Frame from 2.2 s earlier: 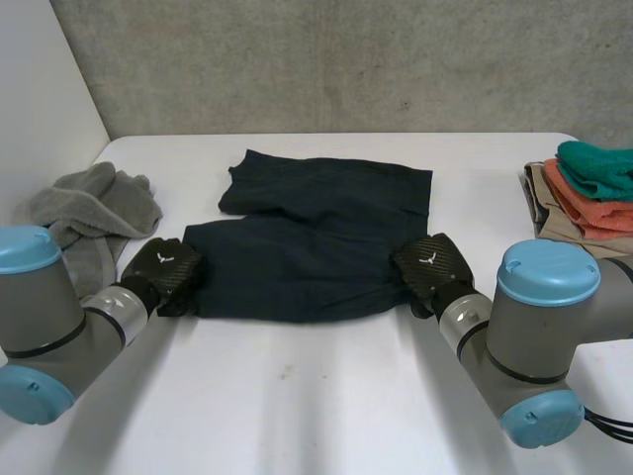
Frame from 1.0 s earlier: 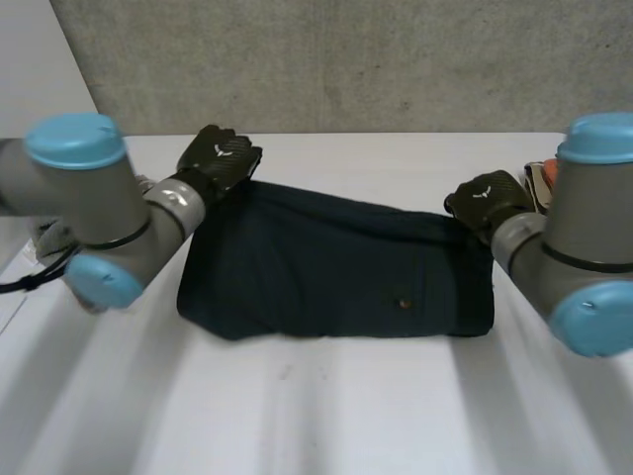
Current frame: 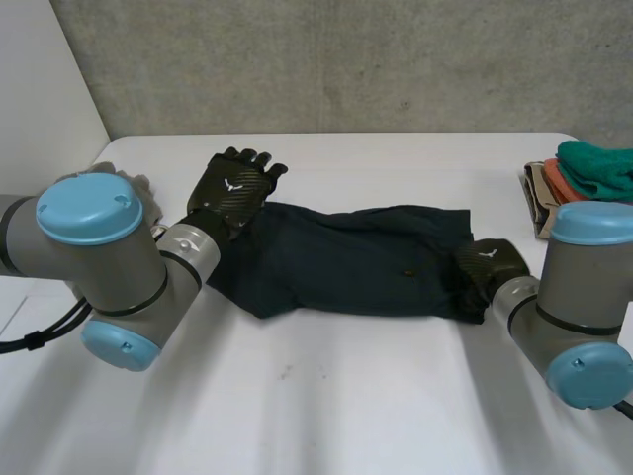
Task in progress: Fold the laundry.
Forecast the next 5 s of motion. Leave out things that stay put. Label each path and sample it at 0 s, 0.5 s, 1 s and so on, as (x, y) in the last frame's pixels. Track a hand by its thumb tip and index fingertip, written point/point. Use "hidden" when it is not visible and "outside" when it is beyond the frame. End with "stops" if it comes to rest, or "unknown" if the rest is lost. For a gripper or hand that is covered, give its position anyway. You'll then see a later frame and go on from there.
dark navy shorts: (341, 259) (387, 270) (402, 276) (408, 280) (408, 280) (408, 282) (385, 283) (341, 290) (342, 297) (334, 301) (328, 286)
left robot hand: (251, 247)/(286, 169) (239, 247)/(272, 155) (262, 250)/(297, 149) (287, 254)/(324, 149) (279, 264)/(316, 162) (271, 274)/(307, 172) (267, 263)/(300, 157) (249, 234)/(277, 123) (323, 240)/(351, 127) (292, 307)/(310, 222) (295, 297)/(325, 210)
right robot hand: (466, 311)/(453, 267) (322, 285)/(323, 245) (416, 304)/(404, 245) (540, 319)/(513, 254) (543, 310)/(518, 260) (543, 318)/(520, 263) (478, 273)/(453, 227) (322, 290)/(290, 242) (383, 264)/(365, 172) (390, 304)/(372, 226) (375, 303)/(356, 235)

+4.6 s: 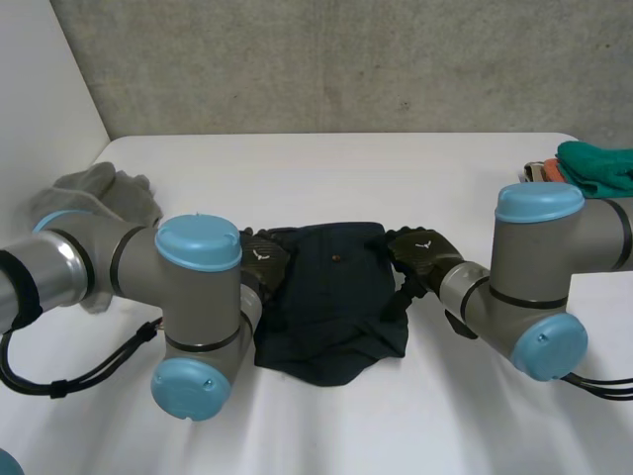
dark navy shorts: (331, 302) (328, 282) (324, 263) (340, 241) (433, 211) (527, 181) (601, 156) stops
gray towel: (91, 226) (91, 226) (91, 226) (91, 226) (91, 226) (91, 226) (91, 226) (94, 228) (165, 189) (288, 246) (336, 301)
left robot hand: (280, 323)/(295, 245) (299, 291)/(333, 201) (318, 259)/(371, 157) (336, 232)/(405, 119) (347, 227)/(423, 103) (359, 221)/(441, 88) (332, 220)/(410, 93) (150, 238)/(181, 175) (145, 176)/(163, 129) (267, 229)/(296, 164) (259, 284)/(297, 206)
right robot hand: (386, 317)/(367, 244) (372, 299)/(354, 232) (359, 281)/(341, 220) (348, 267)/(330, 210) outside outside outside (438, 343)/(384, 257) (462, 321)/(421, 231) (490, 294)/(470, 200) (441, 329)/(418, 232)

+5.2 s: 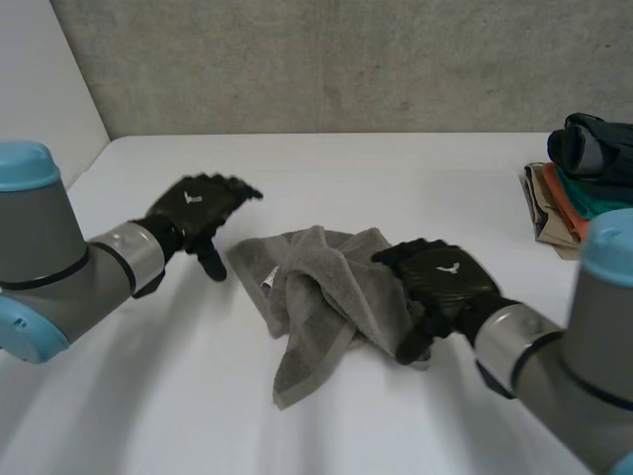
gray towel: (334, 301) (330, 304) (346, 297) (312, 242) (287, 198) (299, 198) (310, 198) (353, 182) (335, 79) (326, 252) (326, 258)
left robot hand: (221, 277)/(261, 196) (269, 308)/(304, 237) (299, 290)/(318, 247) (249, 152)/(265, 117) (200, 51)/(216, 19) (157, 97)/(177, 56) (114, 143)/(138, 93) (144, 181)/(158, 148) (137, 81)/(149, 48) (182, 307)/(199, 260) (184, 307)/(200, 273)
right robot hand: (403, 358)/(373, 258) (371, 317)/(353, 267) (394, 258)/(371, 204) (445, 134)/(433, 93) (484, 45)/(479, 14) (477, 98)/(463, 61) (470, 151)/(446, 108) (501, 138)/(477, 100) (507, 67)/(505, 42) (463, 287)/(438, 243) (464, 300)/(438, 256)

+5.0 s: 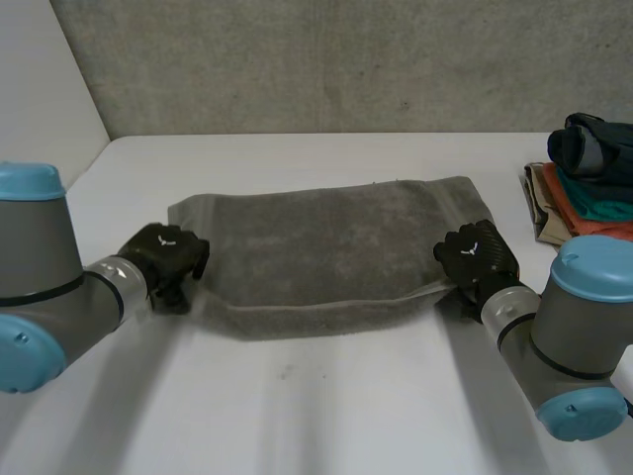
gray towel: (326, 258) (324, 251) (326, 246) (324, 246) (324, 261) (324, 276) (328, 281) (330, 275) (331, 276) (379, 280) (305, 270)
left robot hand: (184, 307)/(200, 273) (155, 299)/(173, 266) (123, 258)/(138, 226) (91, 232)/(107, 194) (101, 289)/(124, 248) (111, 346)/(140, 302) (149, 275)/(170, 240) (169, 255)/(188, 204) (176, 282)/(200, 197) (167, 270)/(190, 180) (148, 265)/(168, 169)
right robot hand: (464, 300)/(438, 256) (475, 316)/(470, 262) (531, 267)/(516, 231) (582, 230)/(549, 193) (568, 277)/(533, 240) (554, 324)/(517, 287) (516, 271)/(493, 239) (506, 269)/(490, 236) (517, 321)/(500, 280) (539, 293)/(521, 258) (264, 297)/(247, 264)

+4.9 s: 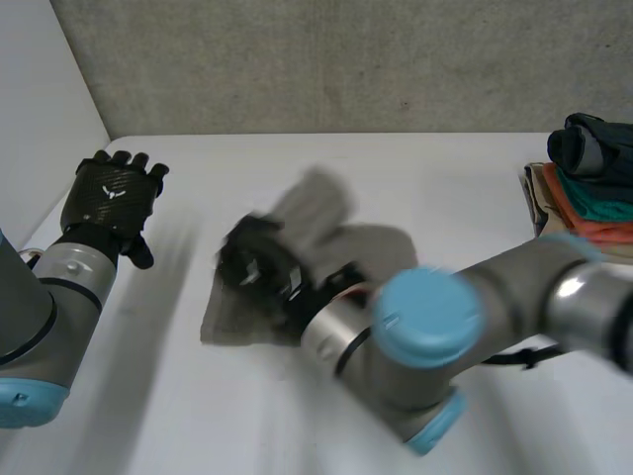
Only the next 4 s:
gray towel: (307, 265) (297, 288) (287, 289) (281, 304) (281, 304) (280, 304) (300, 268) (354, 180) (537, 149)
left robot hand: (145, 265)/(165, 169) (158, 263)/(179, 166) (156, 256)/(177, 155) (268, 277)/(286, 175) (252, 269)/(285, 172) (260, 269)/(308, 174) (282, 266)/(341, 167) (271, 239)/(330, 135) (287, 242)/(349, 131)
right robot hand: (235, 288)/(222, 260) (381, 332)/(349, 281) (231, 334)/(214, 307) (342, 291)/(318, 199) (332, 320)/(295, 240) (308, 341)/(270, 275) (305, 299)/(278, 245) (360, 182)/(342, 132) outside

